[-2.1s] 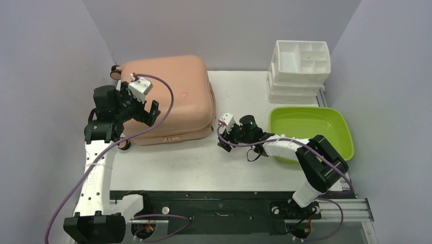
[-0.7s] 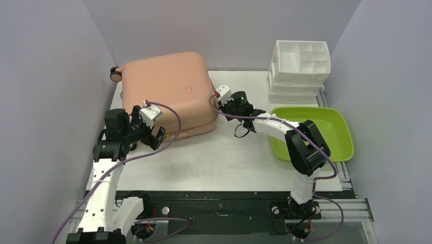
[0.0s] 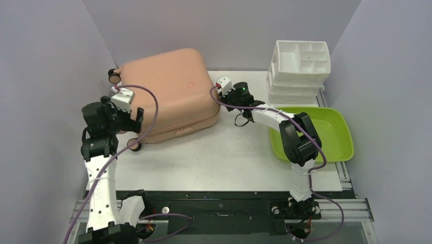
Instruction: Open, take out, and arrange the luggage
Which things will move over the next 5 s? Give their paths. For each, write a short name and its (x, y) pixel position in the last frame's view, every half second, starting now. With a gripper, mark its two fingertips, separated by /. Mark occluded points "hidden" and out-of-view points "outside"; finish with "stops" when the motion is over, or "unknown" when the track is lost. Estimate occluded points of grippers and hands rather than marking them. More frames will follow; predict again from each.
pink hard-shell suitcase: (170, 96) (170, 96) (173, 94) (174, 92) (172, 94) (161, 100) (155, 102) stops
left gripper: (141, 110)/(121, 101) (125, 91)/(117, 70) (136, 75)/(127, 57) (141, 67)/(133, 50) (148, 64)/(142, 47) (165, 67)/(159, 52) (177, 71)/(170, 57) (182, 77)/(176, 63) (165, 76)/(158, 60) (130, 66)/(123, 47) (133, 60)/(123, 43)
right gripper: (218, 97)/(219, 100) (218, 96)/(220, 99) (220, 88)/(221, 91) (219, 81)/(220, 84) (216, 87)/(217, 90) (204, 103)/(205, 106) (204, 93)/(205, 95) (204, 86)/(204, 88) (204, 83)/(205, 85) stops

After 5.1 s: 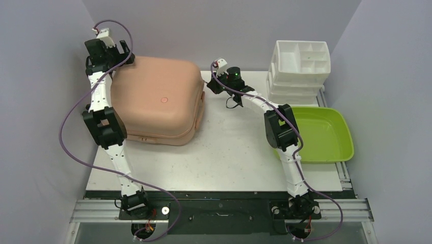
pink hard-shell suitcase: (153, 100) (162, 106) (170, 111) (173, 113) (173, 112) (171, 106) (172, 109) (172, 113) (174, 116) (177, 118) (176, 122)
left gripper: (134, 58)/(124, 42) (159, 64)/(150, 48) (185, 70)/(177, 55) (196, 74)/(188, 59) (184, 76)/(176, 60) (140, 70)/(132, 54) (141, 75)/(135, 61) (141, 79)/(138, 68) (143, 83)/(141, 74) (148, 86)/(146, 76) (150, 86)/(148, 76)
right gripper: (207, 84)/(207, 86) (217, 90)/(217, 92) (227, 96)/(227, 98) (229, 94)/(230, 96) (226, 87)/(227, 89) (226, 84)/(226, 87) (226, 90)/(227, 93) (227, 96)/(228, 99) (228, 99)/(229, 103) (229, 95)/(231, 101) (228, 96)/(232, 109)

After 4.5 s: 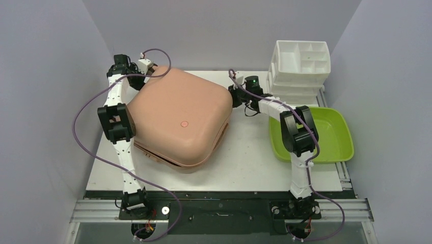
pink hard-shell suitcase: (178, 119) (176, 122) (173, 127) (171, 130) (171, 130) (171, 130) (171, 129) (171, 128) (173, 125) (179, 118) (182, 116)
left gripper: (149, 86)/(146, 76) (150, 86)/(149, 76) (140, 76)/(131, 60) (134, 86)/(123, 67) (136, 114)/(128, 96) (136, 115)/(127, 97) (136, 115)/(126, 97) (135, 115)/(125, 97) (134, 114)/(124, 96) (133, 111)/(122, 94) (133, 103)/(121, 85)
right gripper: (229, 94)/(231, 101) (228, 96)/(232, 109) (234, 98)/(240, 110) (233, 115)/(242, 133) (218, 156)/(231, 165) (204, 177)/(218, 159) (202, 169)/(215, 167) (200, 162)/(212, 175) (207, 148)/(214, 170) (231, 122)/(225, 139) (232, 112)/(230, 131)

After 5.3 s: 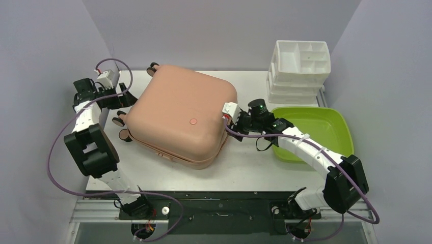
left gripper: (136, 100)/(123, 84) (144, 106)/(134, 91) (159, 102)/(142, 87) (155, 97)/(133, 80) (150, 127)/(125, 101) (147, 132)/(120, 109) (144, 133)/(122, 114) (141, 131)/(125, 115) (138, 130)/(122, 110) (136, 131)/(117, 100) (139, 129)/(129, 103)
right gripper: (229, 117)/(228, 133) (238, 111)/(238, 125) (239, 101)/(239, 114) (223, 96)/(225, 104) (233, 106)/(225, 138) (213, 145)/(212, 173) (205, 143)/(198, 163) (209, 109)/(200, 126) (215, 99)/(208, 122) (226, 102)/(222, 137) (234, 101)/(229, 139)

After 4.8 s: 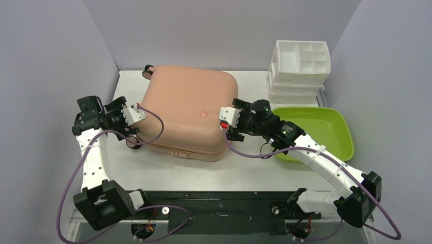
pink hard-shell suitcase: (186, 113) (187, 113) (187, 113) (187, 113) (187, 113) (187, 113) (187, 113) (186, 113) (184, 111) (182, 105) (183, 94)
left gripper: (138, 130)/(124, 98) (140, 128)/(138, 112) (138, 121)/(127, 96) (140, 118)/(115, 93) (141, 118)/(112, 102) (141, 118)/(110, 104) (145, 117)/(119, 103) (152, 115)/(136, 102) (151, 109)/(133, 100) (139, 95)/(118, 94) (131, 87)/(118, 89)
right gripper: (234, 100)/(228, 137) (234, 103)/(230, 141) (224, 126)/(230, 161) (236, 133)/(240, 166) (231, 130)/(231, 151) (230, 133)/(233, 151) (231, 131)/(233, 150) (232, 126)/(231, 146) (230, 112)/(228, 132) (229, 81)/(225, 101) (233, 45)/(224, 66)

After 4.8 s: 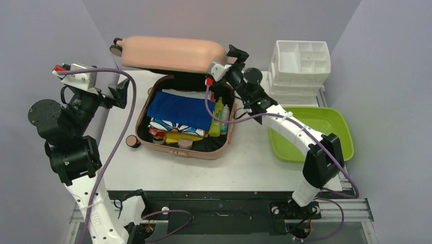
pink hard-shell suitcase: (181, 98) (186, 87) (189, 81) (187, 80) (181, 79) (174, 78) stops
green plastic tub: (311, 134) (311, 134) (311, 134) (311, 134) (311, 134) (311, 134) (311, 134) (311, 134) (311, 135) (295, 135) (272, 133)
left gripper: (128, 80)/(111, 86) (138, 99)/(131, 94) (149, 111)/(149, 98) (152, 114)/(154, 102) (145, 123)/(145, 111) (138, 126)/(138, 115) (137, 118)/(135, 104) (143, 123)/(140, 109) (149, 133)/(145, 121) (147, 133)/(143, 121) (145, 134)/(140, 121)
right gripper: (229, 47)/(223, 67) (240, 41)/(227, 64) (243, 56)/(233, 77) (235, 85)/(235, 101) (226, 88)/(226, 102) (218, 92)/(219, 105) (239, 100)/(244, 116) (264, 118)/(274, 136) (271, 136)/(287, 151) (254, 133)/(271, 144) (227, 124)/(243, 131)

